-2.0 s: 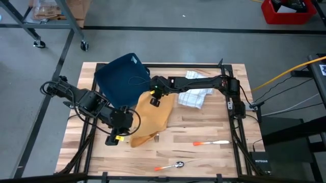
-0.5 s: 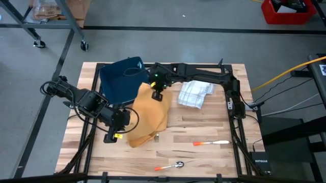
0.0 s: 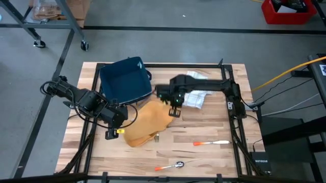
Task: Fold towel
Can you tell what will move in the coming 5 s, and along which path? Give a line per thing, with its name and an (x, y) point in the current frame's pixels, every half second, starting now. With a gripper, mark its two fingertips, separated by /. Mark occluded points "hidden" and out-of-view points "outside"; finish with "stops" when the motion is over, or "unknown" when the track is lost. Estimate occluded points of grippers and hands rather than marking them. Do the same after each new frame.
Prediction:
orange towel: (149, 122) (153, 120) (155, 120) (155, 121) (155, 121) (156, 121) (155, 121) (156, 121) (155, 115) (153, 109) (158, 74)
robot's left gripper: (121, 124)/(121, 124) (122, 128)/(122, 128) (124, 136)/(124, 136) (126, 140)/(126, 140) (126, 140)/(126, 141) (126, 140)/(126, 141) (126, 140)/(126, 141) (130, 135)/(130, 135) (130, 124)/(130, 124) (130, 102)/(130, 102) (119, 52)/(119, 52)
robot's right gripper: (176, 105)/(176, 105) (178, 125)/(178, 125) (173, 137)/(173, 135) (168, 143)/(167, 136) (171, 146)/(169, 139) (173, 147)/(171, 140) (172, 144)/(172, 143) (171, 137)/(171, 137) (167, 119)/(167, 118) (176, 92)/(176, 91) (194, 49)/(195, 48)

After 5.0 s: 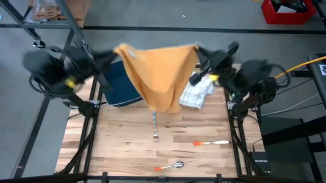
orange towel: (158, 74) (149, 63) (147, 64) (145, 64) (143, 65) (139, 67) (137, 78) (144, 125) (141, 137) (143, 121) (144, 106)
robot's left gripper: (119, 52)/(119, 52) (94, 25)/(95, 25) (93, 31)/(93, 31) (89, 42)/(89, 42) (76, 28)/(77, 29) (68, 19)/(68, 19) (84, 57)/(84, 58) (85, 128)/(85, 129) (75, 126)/(74, 126) (76, 87)/(76, 88) (90, 64)/(90, 66)
robot's right gripper: (194, 49)/(195, 48) (213, 28)/(214, 28) (213, 29)/(214, 28) (212, 39)/(213, 38) (215, 23)/(215, 23) (215, 6)/(215, 6) (198, 45)/(198, 44) (200, 101)/(200, 100) (202, 114)/(202, 114) (206, 84)/(206, 83) (190, 67)/(190, 66)

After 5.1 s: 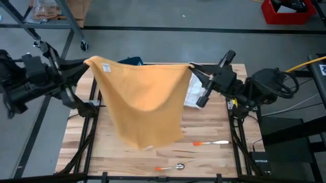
orange towel: (144, 103) (145, 100) (147, 97) (151, 103) (152, 117) (154, 128) (153, 137) (153, 140) (152, 137) (152, 133) (152, 130)
robot's left gripper: (92, 61)/(92, 62) (99, 53)/(100, 53) (86, 61)/(86, 61) (92, 67)/(92, 67) (97, 98)/(97, 99) (111, 116)/(111, 116) (106, 135)/(106, 135) (100, 142)/(100, 142) (113, 128)/(113, 128) (120, 108)/(120, 108) (124, 100)/(124, 100)
robot's right gripper: (189, 66)/(189, 65) (192, 62)/(193, 62) (210, 71)/(210, 70) (213, 83)/(213, 82) (208, 95)/(208, 95) (197, 117)/(197, 116) (182, 150)/(182, 149) (172, 176)/(172, 175) (182, 155)/(182, 155) (182, 141)/(183, 140) (181, 129)/(181, 128)

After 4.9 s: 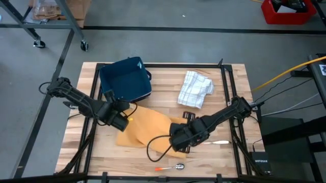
orange towel: (151, 131) (155, 124) (157, 115) (153, 93) (148, 68) (153, 62) (157, 88) (152, 131) (150, 155) (153, 153) (153, 151)
robot's left gripper: (122, 101)/(122, 102) (128, 98)/(128, 98) (133, 89)/(133, 89) (105, 60)/(105, 60) (75, 25)/(75, 25) (74, 24)/(74, 24) (106, 75)/(106, 76) (108, 146)/(108, 146) (115, 170)/(115, 171) (118, 148)/(118, 148) (118, 138)/(118, 138)
robot's right gripper: (181, 132)/(181, 132) (192, 124)/(192, 123) (191, 105)/(191, 105) (200, 72)/(200, 72) (228, 39)/(228, 39) (239, 30)/(240, 29) (217, 66)/(217, 66) (191, 121)/(190, 120) (200, 159)/(200, 159) (190, 133)/(190, 132) (183, 118)/(183, 118)

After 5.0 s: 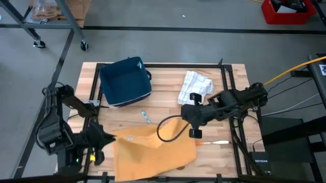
orange towel: (153, 151) (150, 147) (148, 137) (147, 133) (148, 136) (148, 141) (149, 144) (149, 146) (149, 147) stops
robot's left gripper: (118, 138)/(118, 138) (110, 119)/(110, 120) (109, 104)/(109, 104) (107, 101)/(107, 101) (109, 112)/(109, 112) (109, 128)/(109, 128) (112, 150)/(112, 150) (113, 159)/(112, 160) (110, 166)/(109, 168) (112, 167)/(112, 174) (111, 175)/(109, 182)
robot's right gripper: (183, 118)/(183, 118) (177, 116)/(177, 115) (174, 99)/(174, 99) (176, 93)/(176, 92) (178, 106)/(178, 106) (179, 116)/(179, 116) (186, 142)/(186, 142) (187, 149)/(187, 149) (190, 153)/(189, 150) (189, 154)/(189, 151) (188, 166)/(188, 162)

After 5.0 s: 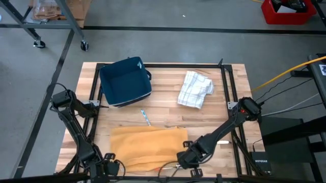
orange towel: (149, 148) (149, 149) (149, 149) (150, 149) (153, 152) (155, 152) (154, 150) (154, 149) (152, 147) (150, 144) (148, 141)
fork with blue handle: (149, 124) (149, 124) (149, 124) (149, 124) (150, 124) (150, 124) (150, 122) (150, 121) (149, 120) (146, 118) (144, 116)
robot's left gripper: (111, 175)/(109, 182) (128, 162)/(127, 169) (136, 151)/(136, 157) (129, 164)/(127, 170) (136, 153)/(134, 159) (140, 144)/(139, 150) (140, 137)/(139, 143) (140, 135)/(138, 140) (135, 136)/(135, 142) (130, 143)/(128, 149) (140, 149)/(139, 154)
robot's right gripper: (188, 166)/(188, 162) (189, 167)/(188, 163) (189, 167)/(188, 163) (187, 165)/(186, 161) (197, 175)/(197, 172) (191, 169)/(191, 166) (192, 170)/(192, 167) (191, 170)/(192, 163) (182, 155)/(184, 148) (178, 138)/(180, 132) (174, 120)/(177, 114)

